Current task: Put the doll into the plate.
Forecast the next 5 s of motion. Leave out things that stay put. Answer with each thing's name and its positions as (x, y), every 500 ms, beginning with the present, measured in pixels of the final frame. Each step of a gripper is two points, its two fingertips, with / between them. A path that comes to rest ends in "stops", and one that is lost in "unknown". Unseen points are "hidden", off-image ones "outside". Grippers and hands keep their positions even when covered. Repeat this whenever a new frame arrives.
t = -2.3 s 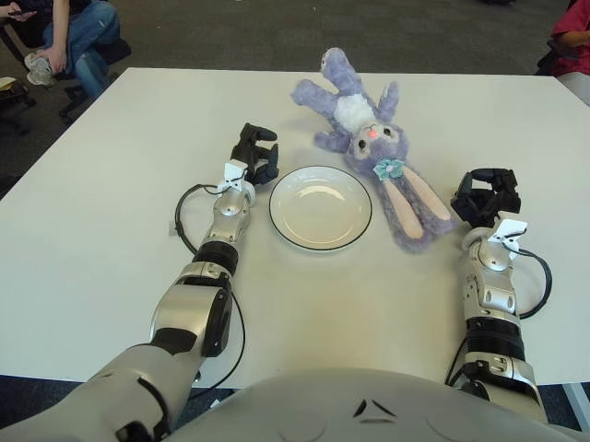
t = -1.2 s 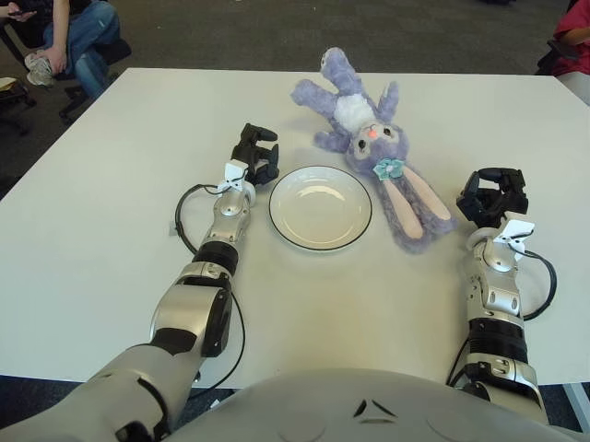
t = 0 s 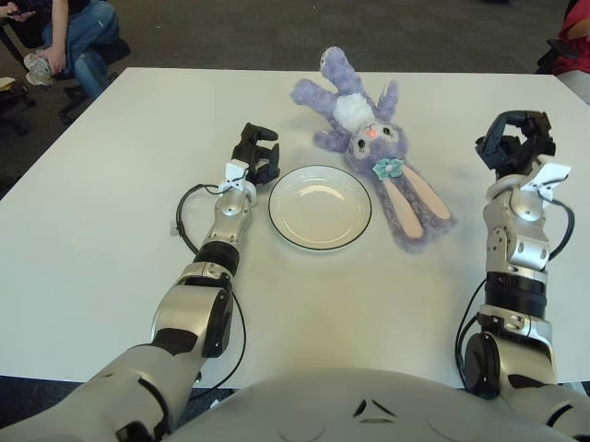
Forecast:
right gripper: (500, 116)/(505, 116) (479, 90)/(485, 88) (446, 99)/(459, 88) (429, 109)/(448, 78) (417, 121)/(432, 79) (406, 122)/(419, 80) (396, 123)/(406, 81) (383, 114)/(388, 80) (375, 112)/(378, 82) (369, 122)/(369, 90) (369, 138)/(368, 102)

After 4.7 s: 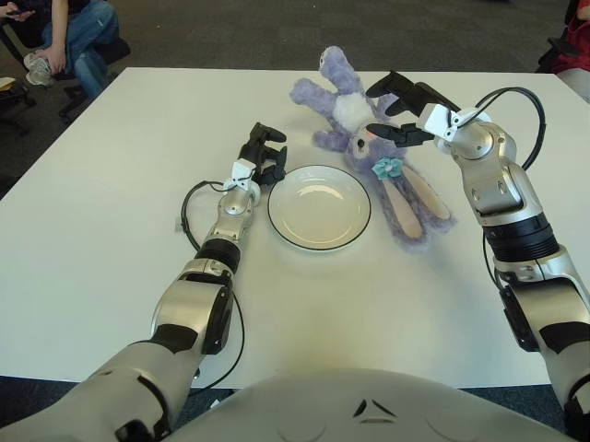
right gripper: (366, 128)/(366, 94) (370, 143)/(370, 106) (374, 151)/(376, 111) (379, 156)/(383, 112) (380, 164)/(385, 118) (372, 158)/(377, 110) (365, 157)/(370, 108) (358, 156)/(363, 105) (355, 161)/(359, 108) (361, 166)/(362, 112) (366, 166)/(364, 115)

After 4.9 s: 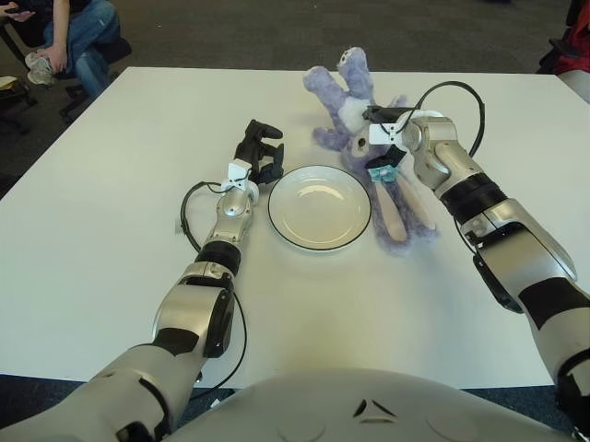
purple plush bunny doll: (372, 146) (374, 146) (377, 147) (380, 147) (382, 148) (383, 148) (384, 149) (384, 152) stops
right gripper: (365, 167)/(363, 115) (368, 165)/(368, 117) (370, 163)/(372, 118) (373, 161)/(377, 120) (377, 159)/(380, 121) (380, 158)/(383, 123) (385, 152)/(388, 122) (390, 139)/(397, 119) (396, 127)/(407, 115) (399, 125)/(412, 117) (399, 137)/(413, 122)

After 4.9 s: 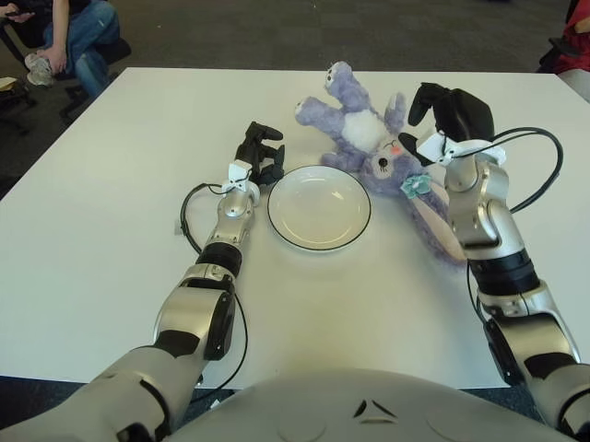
purple plush bunny doll: (384, 156) (384, 156) (384, 156) (385, 155) (385, 155) (386, 152) (388, 149) (389, 146) (391, 144) (389, 135) (389, 134)
right gripper: (399, 135)/(411, 123) (398, 145)/(420, 115) (394, 153)/(426, 106) (386, 158)/(424, 103) (381, 163)/(416, 108) (376, 168)/(411, 115) (372, 174)/(407, 122) (368, 180)/(402, 130) (370, 176)/(402, 130) (371, 168)/(403, 127) (371, 166)/(404, 125)

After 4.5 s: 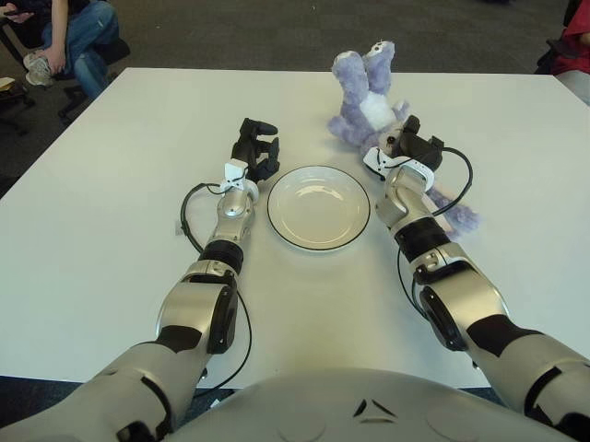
purple plush bunny doll: (389, 135) (389, 134) (390, 133) (390, 132) (389, 133) (389, 135) (390, 131) (395, 121) (393, 115) (383, 115) (370, 121)
left gripper: (277, 137)/(277, 131) (277, 138)/(277, 131) (277, 138)/(277, 131) (277, 138)/(277, 131) (278, 138)/(278, 131) (278, 137)/(278, 131) (278, 137)/(278, 131) (277, 137)/(277, 131) (274, 137)/(271, 132) (270, 139)/(260, 125) (269, 138)/(255, 123)
right gripper: (371, 168)/(403, 127) (371, 166)/(404, 125) (372, 164)/(405, 123) (372, 162)/(406, 122) (373, 163)/(406, 123) (374, 164)/(407, 125) (376, 162)/(411, 122) (380, 156)/(419, 114) (380, 154)/(419, 106) (375, 161)/(410, 106) (368, 171)/(395, 111)

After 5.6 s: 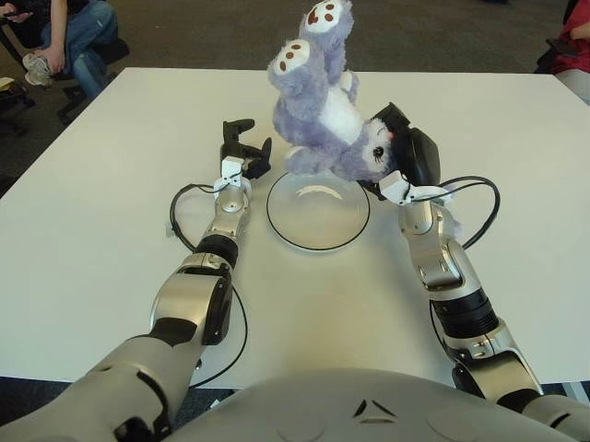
purple plush bunny doll: (352, 130) (336, 144) (326, 155) (321, 164) (315, 173) (316, 175) (316, 174) (315, 167) (315, 160) (313, 155) (316, 161)
right gripper: (358, 180)/(373, 118) (348, 192)/(356, 127) (342, 201)/(346, 137) (339, 208)/(338, 145) (336, 215)/(331, 153) (335, 215)/(333, 153) (332, 213)/(336, 150) (331, 207)/(335, 140) (332, 199)/(340, 126) (334, 193)/(348, 112) (341, 199)/(353, 112)

